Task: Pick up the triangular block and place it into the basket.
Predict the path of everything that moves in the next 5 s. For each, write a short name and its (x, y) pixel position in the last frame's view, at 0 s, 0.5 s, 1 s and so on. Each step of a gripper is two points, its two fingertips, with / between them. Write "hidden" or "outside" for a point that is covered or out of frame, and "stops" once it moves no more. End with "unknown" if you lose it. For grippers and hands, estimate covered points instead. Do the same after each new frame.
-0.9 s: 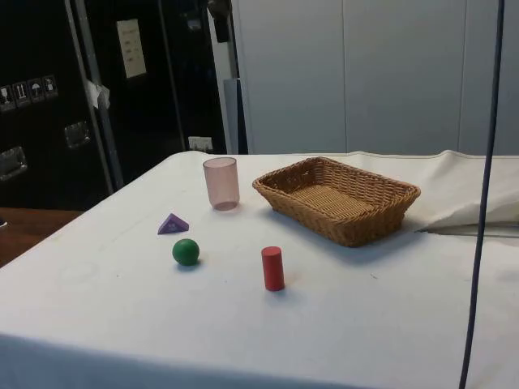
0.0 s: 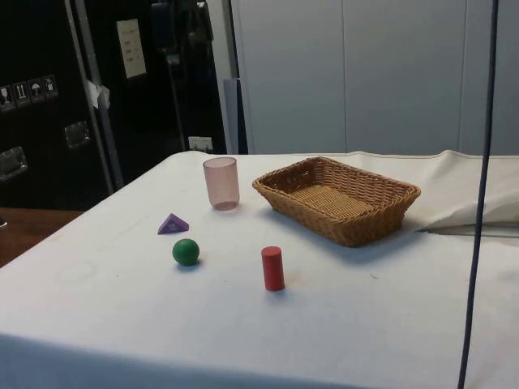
purple triangular block: (173, 224) (173, 224) (173, 224) (173, 224) (173, 224) (173, 224) (173, 224) (173, 224) (173, 224) (170, 202) (186, 180)
black robot gripper: (179, 82)/(202, 67) (165, 118)/(189, 101) (147, 145)/(172, 128) (135, 172)/(161, 153) (139, 192)/(164, 172) (149, 208)/(170, 186) (157, 219)/(174, 197) (164, 229)/(178, 208) (170, 226)/(174, 219) (166, 204)/(171, 197) (183, 182)/(187, 175)

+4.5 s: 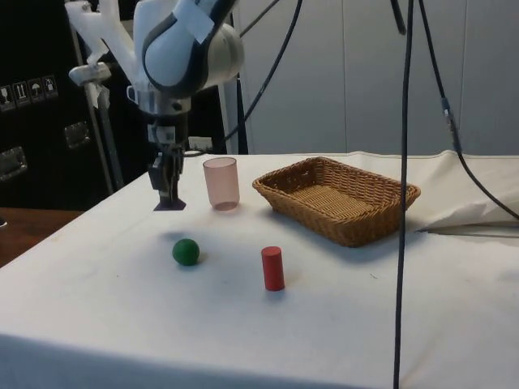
purple triangular block: (170, 202) (186, 180) (202, 158) (225, 146) (254, 146) (283, 160) (312, 175) (328, 183) (331, 177) (336, 193) (336, 193)
black robot gripper: (166, 204)/(171, 197) (183, 182)/(187, 175) (199, 160)/(204, 153) (223, 148)/(227, 142) (253, 147)/(256, 141) (282, 162)/(285, 155) (312, 177)/(314, 169) (328, 189)/(331, 175) (331, 193)/(334, 174) (342, 200)/(344, 181) (338, 186)/(340, 168)

